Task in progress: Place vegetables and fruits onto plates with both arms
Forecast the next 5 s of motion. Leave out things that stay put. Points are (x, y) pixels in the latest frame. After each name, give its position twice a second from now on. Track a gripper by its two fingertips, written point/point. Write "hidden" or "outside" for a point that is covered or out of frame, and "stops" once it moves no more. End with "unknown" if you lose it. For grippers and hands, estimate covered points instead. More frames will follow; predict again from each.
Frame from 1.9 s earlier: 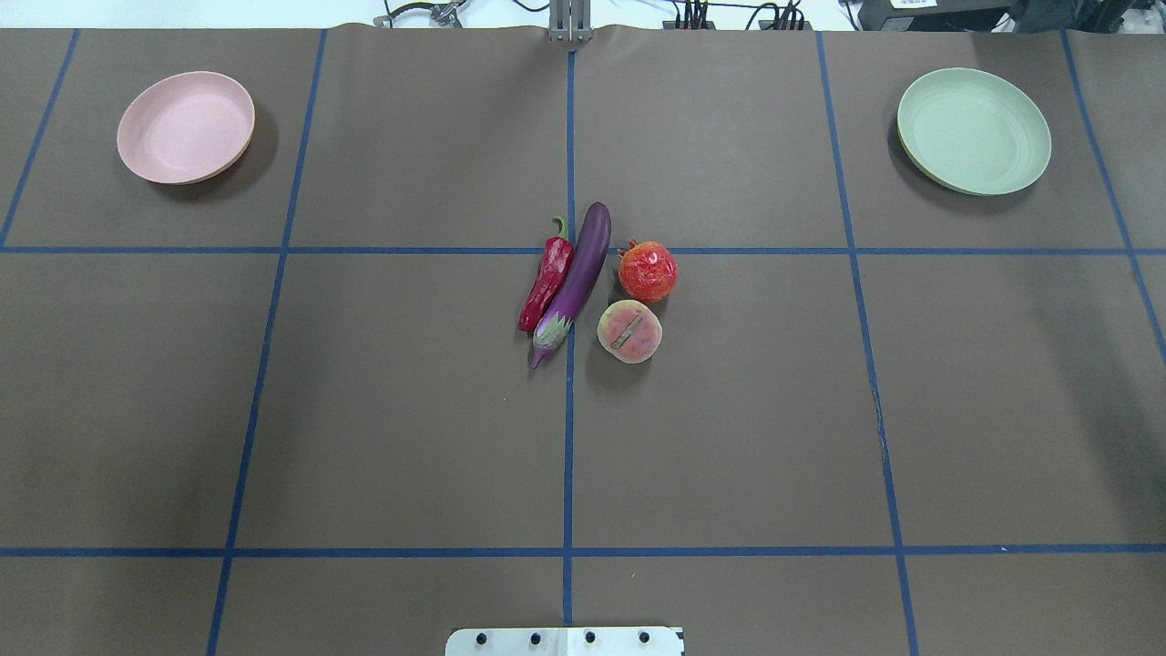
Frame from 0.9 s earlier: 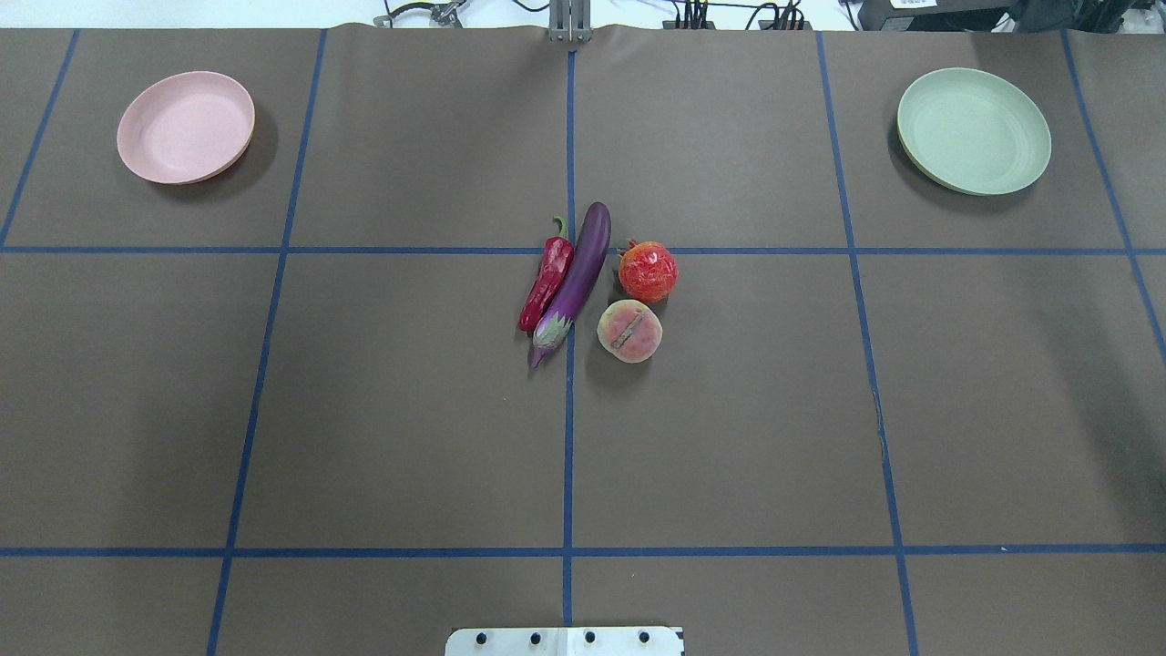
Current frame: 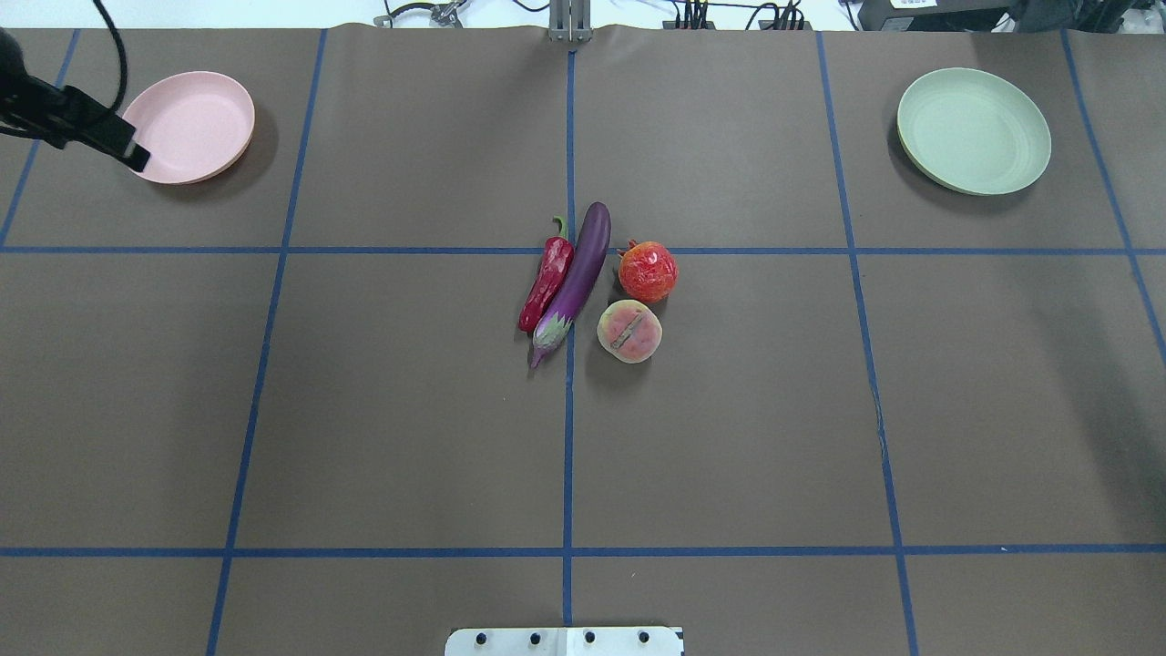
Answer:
robot's left gripper: (71, 142)/(144, 162) (315, 200)/(388, 206) (446, 220)/(514, 218) (492, 240)/(553, 238) (500, 244)/(557, 242) (512, 260)/(569, 259) (516, 265)/(571, 265) (519, 263)/(565, 263) (521, 262)/(561, 262) (520, 261)/(556, 261) (517, 258)/(552, 258)

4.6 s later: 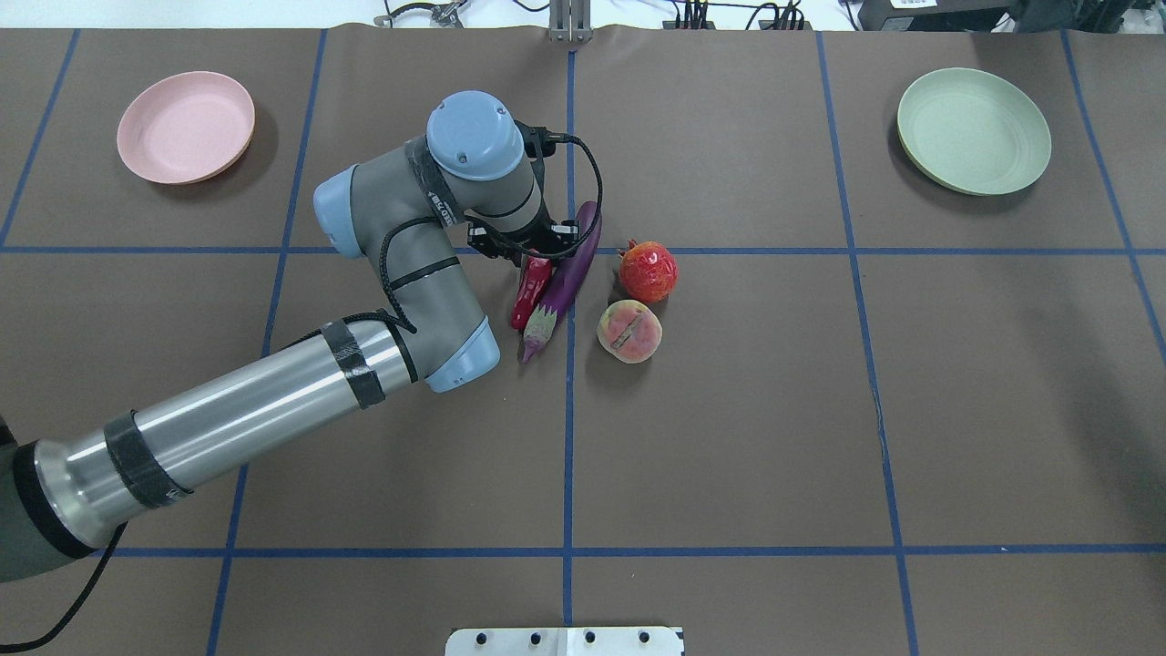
red chili pepper: (537, 275) (537, 276) (536, 277) (535, 277) (534, 277) (500, 217) (404, 143) (277, 98) (179, 70) (158, 71) (157, 83)
robot's left gripper: (520, 260)/(555, 260) (517, 259)/(552, 259) (517, 264)/(556, 264) (517, 268)/(555, 268) (523, 269)/(549, 269) (499, 209)/(522, 207) (397, 138)/(420, 136) (272, 86)/(296, 85) (173, 67)/(199, 69) (144, 63)/(170, 67) (157, 80)/(182, 85)
robot's right gripper: outside outside outside outside outside outside (1088, 169)/(1158, 174) (909, 156)/(981, 171) (781, 200)/(852, 216) (709, 234)/(779, 252) (669, 259)/(738, 277)

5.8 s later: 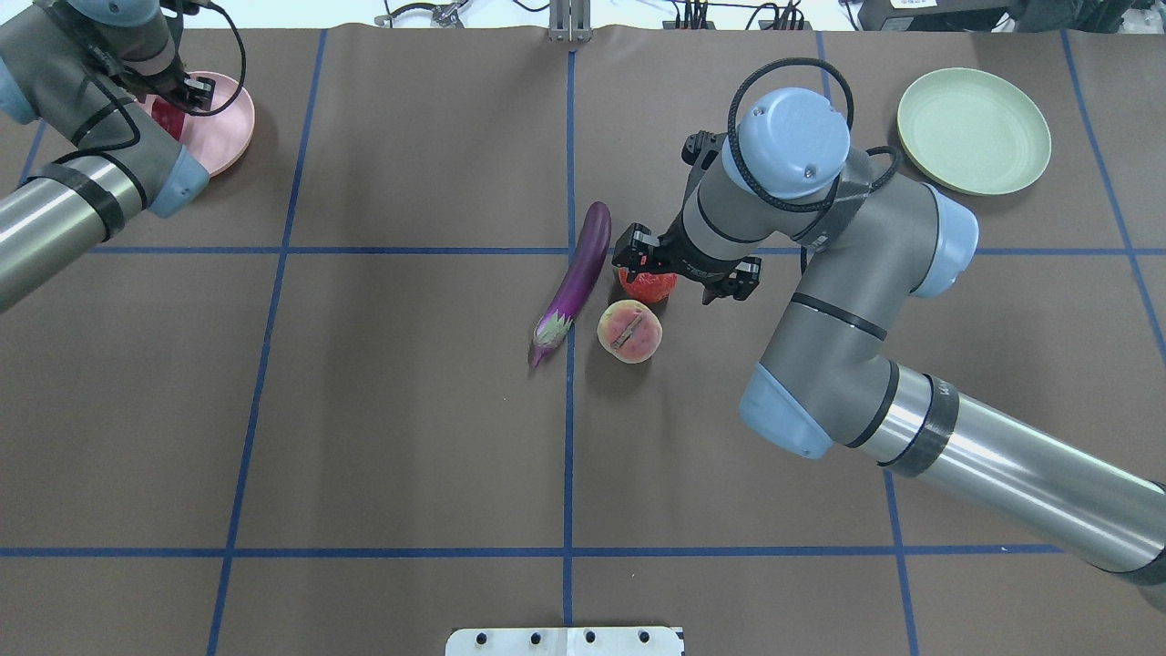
red chili pepper: (168, 113) (180, 113) (185, 115) stops
pink-yellow peach: (629, 332) (629, 332) (629, 332) (629, 332) (630, 330) (639, 316) (670, 257) (703, 221) (841, 129) (920, 98) (986, 81)
red pomegranate: (647, 272) (647, 272) hidden hidden hidden hidden (656, 235) stops
robot's left gripper: (151, 99)/(186, 109) (123, 84)/(190, 103) (116, 79)/(184, 97) (113, 75)/(182, 93) (136, 70)/(203, 82) (169, 69)/(234, 74) (284, 121)/(344, 118) (391, 177)/(452, 170) (511, 248)/(575, 245) (542, 268)/(605, 271) (549, 276)/(611, 283)
robot's right gripper: (632, 277)/(701, 296) (610, 291)/(677, 308) (599, 304)/(665, 318) (596, 315)/(661, 328) (597, 324)/(662, 336) (607, 311)/(665, 323) (640, 249)/(702, 268) (693, 184)/(757, 212) (807, 111)/(875, 132) (916, 89)/(985, 90) (967, 93)/(1034, 88)

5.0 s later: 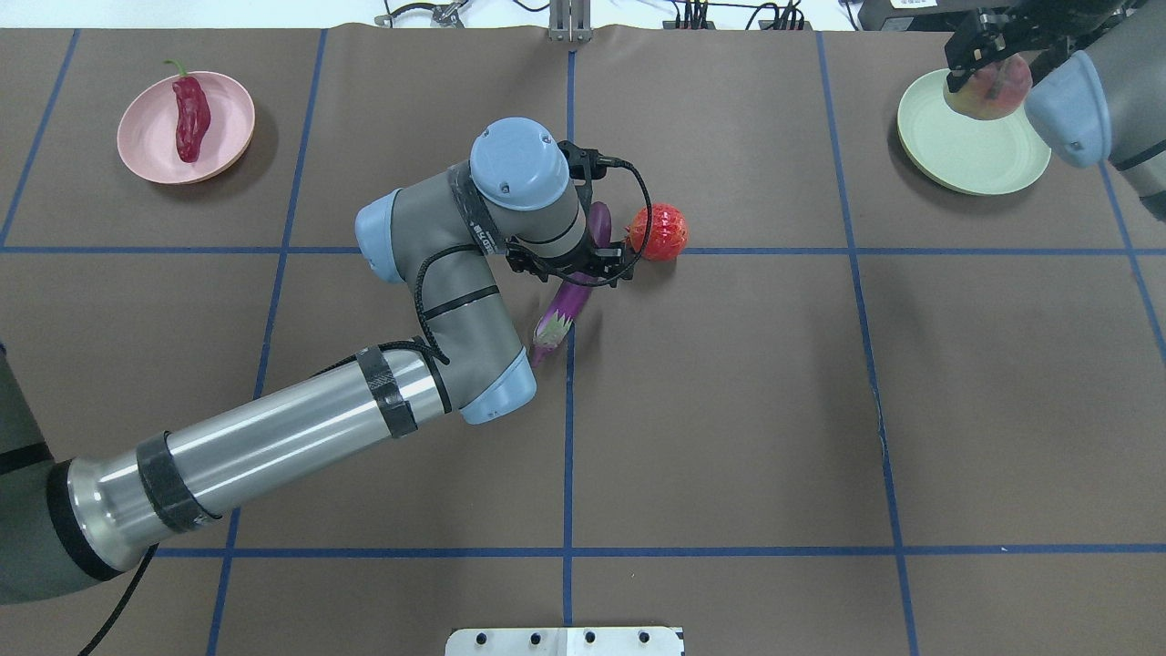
purple eggplant: (576, 284) (580, 284) (584, 284) (573, 245) (472, 132) (330, 43) (179, 11) (150, 15) (182, 36) (205, 56) (213, 94)
pink-yellow peach: (987, 80) (1007, 89) (1027, 98) (1033, 106) (1019, 118) (1002, 132) (980, 149) (984, 159) (977, 158) stops
robot's left gripper: (549, 276)/(610, 283) (551, 281)/(607, 289) (563, 293)/(603, 298) (561, 259)/(586, 261) (481, 151)/(508, 150) (329, 48)/(357, 52) (172, 4)/(200, 12) (137, 32)/(163, 40) (170, 63)/(196, 71) (197, 90)/(221, 98) (180, 80)/(229, 98)
robot's right gripper: (968, 93)/(1035, 88) (987, 103)/(1050, 97) (999, 108)/(1060, 102) (1002, 114)/(1064, 108) (998, 126)/(1056, 119) (971, 144)/(1029, 132) (957, 150)/(1014, 136) (931, 132)/(993, 121) (905, 104)/(966, 103) (849, 105)/(912, 113) (765, 139)/(828, 153)

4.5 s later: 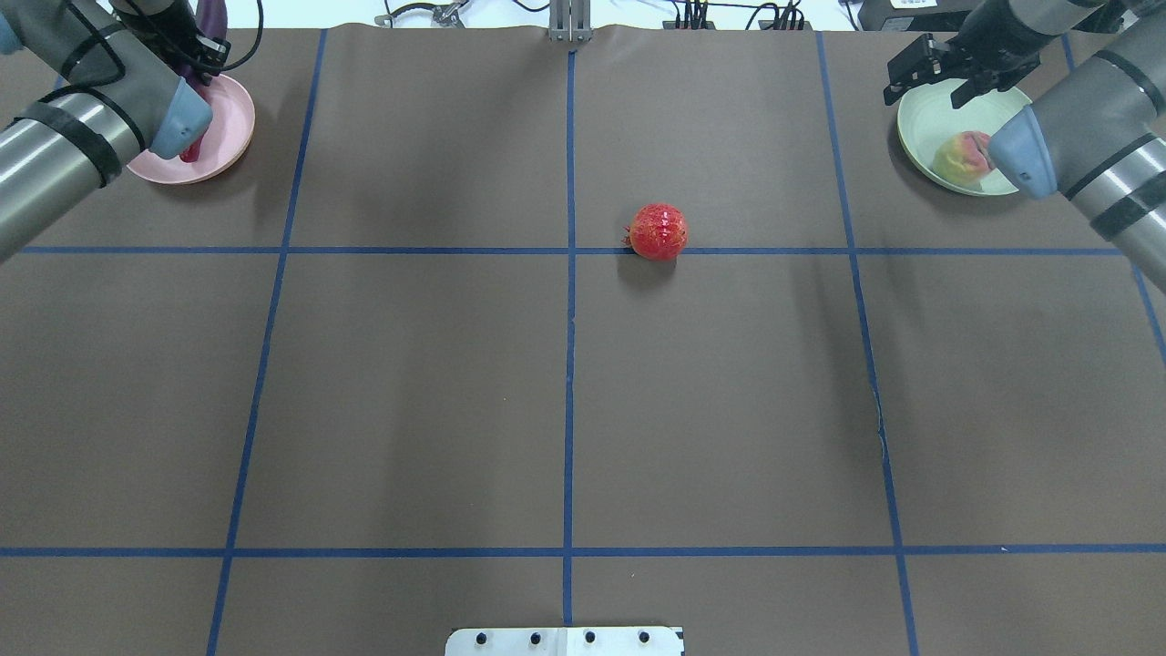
red chili pepper: (191, 117) (185, 115) (179, 117) (172, 119) stops
purple eggplant: (204, 53) (212, 90) (208, 97) (203, 99) stops
robot's left gripper: (195, 88)/(220, 97) (184, 84)/(229, 100) (160, 45)/(227, 64) (158, 32)/(228, 48) (156, 39)/(226, 53) (155, 45)/(224, 59) stops
robot's right gripper: (854, 104)/(917, 111) (774, 136)/(837, 149) (679, 166)/(746, 178) (623, 198)/(692, 204) (623, 213)/(691, 213) (633, 218)/(700, 212) (632, 219)/(699, 212) (629, 219)/(694, 213) stops

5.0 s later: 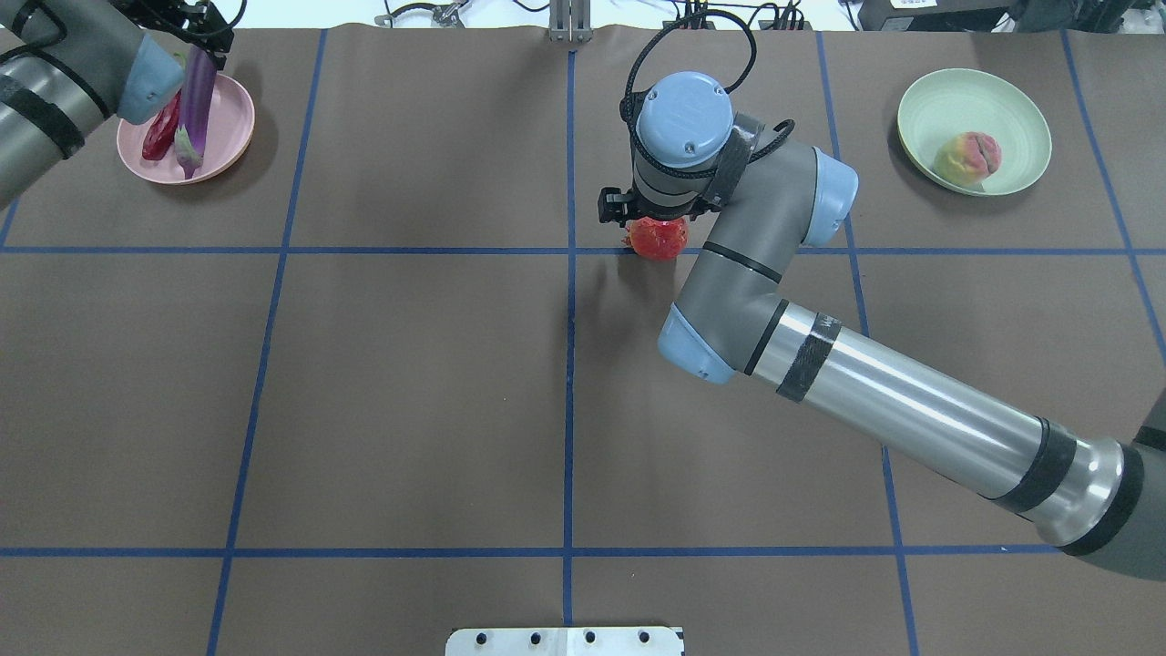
red pomegranate: (658, 231) (658, 231) (656, 231) (650, 216) (696, 170) (780, 116) (911, 90) (1006, 76) (1015, 81) (1023, 86) (1008, 100)
robot's left gripper: (151, 53)/(220, 66) (151, 52)/(220, 66) (151, 52)/(220, 66) (154, 50)/(223, 63) (198, 54)/(268, 61) (235, 75)/(304, 75) (212, 101)/(282, 104) (202, 105)/(272, 109) (173, 109)/(244, 120) stops
robot's right gripper: (625, 220)/(688, 214) (629, 224)/(692, 218) (632, 223)/(684, 219) (624, 211)/(673, 208) (648, 159)/(700, 158) (749, 105)/(803, 103) (892, 78)/(945, 68) (988, 75)/(1038, 60) (1002, 90)/(1049, 75) (1001, 88)/(1048, 72) (984, 96)/(1030, 78)

